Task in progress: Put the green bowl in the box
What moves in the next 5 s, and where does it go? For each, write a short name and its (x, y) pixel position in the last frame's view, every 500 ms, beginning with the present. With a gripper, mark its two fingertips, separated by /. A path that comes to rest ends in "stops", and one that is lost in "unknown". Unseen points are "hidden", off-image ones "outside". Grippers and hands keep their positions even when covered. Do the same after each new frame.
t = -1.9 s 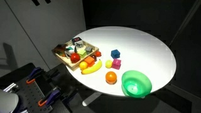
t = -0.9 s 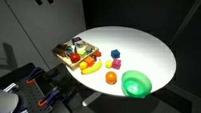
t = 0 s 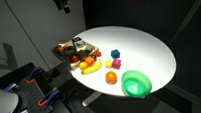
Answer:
gripper: (67, 14)/(61, 11) (75, 26)/(71, 21) (87, 36)/(81, 29) (97, 41)/(87, 33) (96, 41)/(87, 33) (99, 43)/(90, 35) (109, 47)/(99, 38) (124, 55)/(112, 46) (132, 67)/(119, 56) (132, 74)/(120, 63) (131, 76)/(120, 66)

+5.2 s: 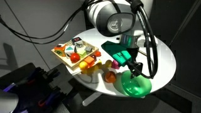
green plastic bowl: (136, 84) (136, 84) (136, 84) (136, 84) (136, 84) (135, 84) (134, 86) (131, 79) (123, 69) (115, 63) (113, 60)
gripper: (131, 78)/(120, 67) (131, 77)/(120, 67) (130, 78)/(119, 68) (127, 79)/(117, 70) (125, 82)/(117, 74) (122, 80)/(121, 78) (124, 78)/(123, 78) (120, 72)/(120, 72) (112, 63)/(112, 63) (102, 60)/(102, 60) (101, 58)/(101, 58)

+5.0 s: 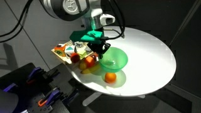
green plastic bowl: (113, 60) (113, 59) (111, 58) (107, 54) (100, 50) (94, 47) (88, 45) (85, 44) (82, 43) (82, 45) (83, 47)
gripper: (101, 58)/(101, 58) (101, 58)/(100, 58) (100, 58)/(100, 58) (95, 52)/(95, 52) (90, 49)/(90, 49) (85, 47)/(85, 47) (79, 47)/(78, 48) (75, 46)/(75, 46) (74, 46)/(74, 46) (75, 48)/(74, 48) (77, 48)/(72, 49)

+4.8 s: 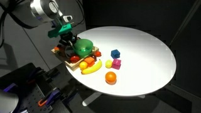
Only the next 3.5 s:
gripper: (75, 48)/(73, 49) (78, 47)/(70, 50) (79, 43)/(69, 46) (80, 38)/(69, 40) (82, 39)/(72, 40) (78, 41)/(68, 40) (70, 39)/(59, 36) (67, 32)/(56, 30)

